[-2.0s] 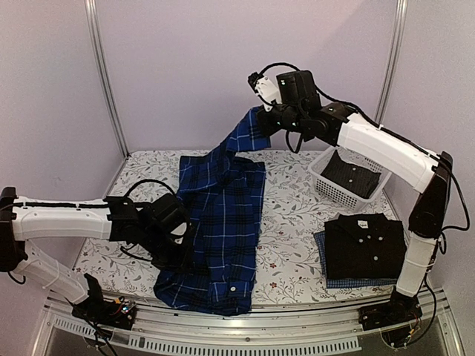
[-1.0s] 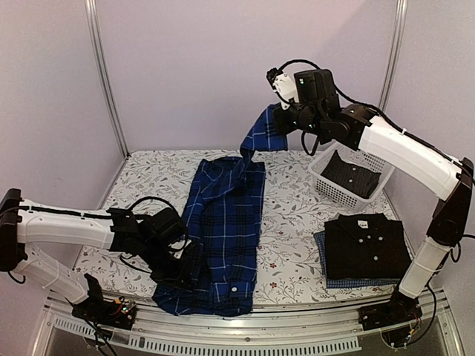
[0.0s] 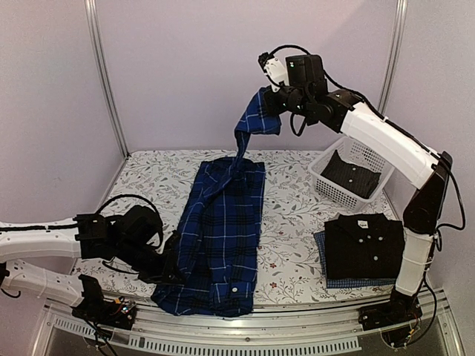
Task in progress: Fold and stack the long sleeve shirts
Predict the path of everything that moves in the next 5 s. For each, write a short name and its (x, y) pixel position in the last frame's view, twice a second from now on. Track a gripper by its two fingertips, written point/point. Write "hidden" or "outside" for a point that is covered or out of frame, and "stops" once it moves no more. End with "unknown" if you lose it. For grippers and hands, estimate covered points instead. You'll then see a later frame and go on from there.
robot's left gripper: (185, 282)/(185, 282) (180, 278)/(180, 278) (187, 283)/(187, 283) (192, 285)/(192, 285) (201, 289)/(201, 289) (207, 269)/(218, 268) (200, 194)/(210, 190) (209, 198)/(217, 194) (208, 186)/(215, 181) (206, 184)/(213, 179) (191, 174)/(198, 168)
robot's right gripper: (267, 93)/(267, 93) (264, 84)/(264, 84) (263, 88)/(263, 88) (264, 88)/(264, 88) (265, 89)/(265, 89) (267, 134)/(267, 134) (261, 190)/(261, 190) (255, 211)/(255, 211) (263, 186)/(263, 186) (253, 181)/(253, 181) (211, 199)/(211, 199)

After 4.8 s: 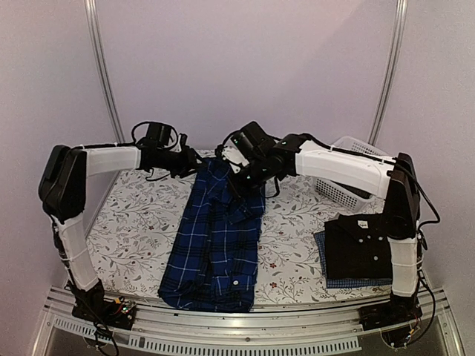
robot's left gripper: (198, 169)/(205, 164) (181, 195)/(189, 189) (184, 210)/(194, 205) (211, 220)/(224, 220) (219, 228)/(234, 232) (222, 227)/(227, 228) (224, 220)/(225, 220) (195, 201)/(195, 201) (179, 214)/(179, 214) (179, 254)/(179, 254) (184, 265)/(185, 264)
robot's right gripper: (229, 190)/(229, 190) (203, 220)/(207, 218) (208, 225)/(222, 216) (241, 213)/(257, 209) (251, 208)/(269, 205) (253, 205)/(271, 203) (254, 205)/(271, 203) (245, 197)/(263, 196) (238, 208)/(255, 206) (231, 204)/(247, 202) (230, 205)/(246, 202)

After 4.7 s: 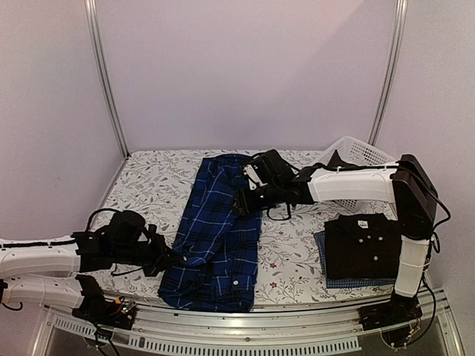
blue plaid long sleeve shirt: (218, 236) (218, 236) (218, 236) (218, 236) (218, 236) (225, 231) (235, 225) (231, 226) stops
robot's left gripper: (182, 259)/(182, 259) (181, 274)/(188, 268) (167, 251)/(175, 246) (176, 253)/(179, 252) (188, 261)/(191, 260) (206, 261)/(208, 260) (221, 250)/(223, 250) (208, 256)/(210, 255) (223, 221)/(226, 220) (218, 195)/(220, 194) (218, 200)/(220, 199)
robot's right gripper: (231, 206)/(247, 203) (230, 206)/(246, 202) (231, 206)/(247, 203) (224, 200)/(236, 197) (221, 209)/(230, 208) (230, 199)/(238, 200) (236, 185)/(245, 187) (238, 179)/(248, 180) (242, 190)/(253, 191) (255, 212)/(267, 212) (266, 227)/(278, 227)

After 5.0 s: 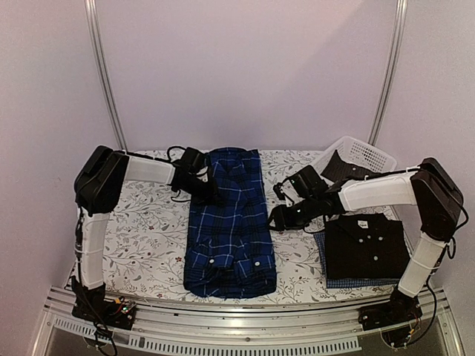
blue plaid long sleeve shirt: (230, 226) (227, 220) stops
robot's left gripper: (218, 201)/(220, 199) (218, 191)/(221, 189) (198, 210)/(202, 208) (190, 261)/(192, 260) (189, 272)/(191, 272) (178, 256)/(182, 254) (175, 232)/(177, 230) (190, 242)/(192, 241) (194, 249)/(196, 248) (185, 238)/(189, 236) (176, 252)/(183, 248)
robot's right gripper: (266, 227)/(278, 226) (266, 229)/(279, 229) (260, 245)/(272, 246) (243, 246)/(253, 247) (249, 268)/(258, 269) (251, 258)/(265, 260) (261, 252)/(274, 255) (264, 251)/(277, 255) (263, 255)/(276, 258) stops

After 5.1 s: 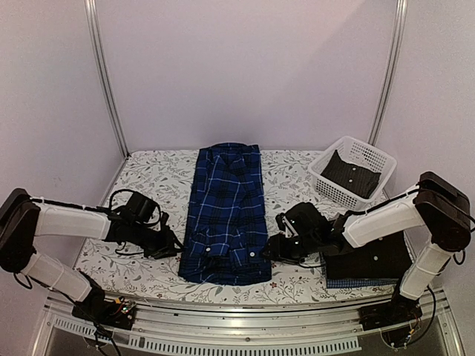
blue plaid long sleeve shirt: (226, 218) (226, 218) (227, 219) (226, 225) (222, 210) (221, 197) (224, 207) (226, 217) stops
robot's left gripper: (177, 253)/(184, 249) (182, 252)/(189, 249) (192, 253)/(195, 252) (191, 264)/(191, 264) (186, 234)/(186, 234) (193, 212)/(193, 212) (197, 231)/(197, 231) (194, 233)/(194, 233) (184, 230)/(198, 220) (180, 234)/(190, 228) (189, 238)/(193, 236)
robot's right gripper: (260, 254)/(272, 257) (258, 254)/(270, 256) (257, 255)/(266, 257) (261, 265)/(261, 265) (251, 227)/(251, 227) (257, 207)/(257, 207) (260, 229)/(260, 229) (257, 223)/(257, 223) (253, 222)/(266, 225) (259, 222)/(270, 222) (260, 228)/(268, 228)

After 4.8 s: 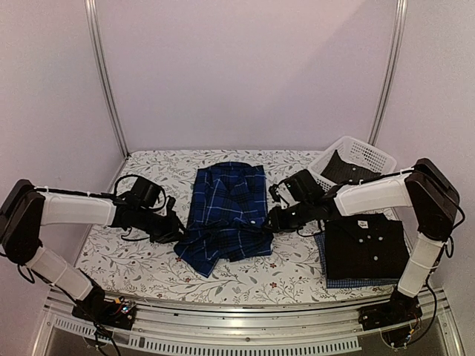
robot's left gripper: (185, 237)/(189, 235) (196, 228)/(200, 226) (196, 224)/(205, 220) (186, 216)/(194, 212) (173, 240)/(184, 235) (179, 251)/(191, 246) (189, 253)/(200, 248) (204, 235)/(208, 233) (209, 229)/(211, 227) (211, 200)/(215, 197) (214, 196)/(216, 194)
robot's right gripper: (262, 228)/(269, 228) (258, 220)/(265, 221) (252, 201)/(264, 203) (260, 203)/(275, 203) (267, 239)/(283, 235) (263, 237)/(280, 232) (261, 234)/(276, 230) (263, 223)/(267, 222) (260, 215)/(262, 215) (258, 187)/(270, 187) (262, 208)/(270, 207)

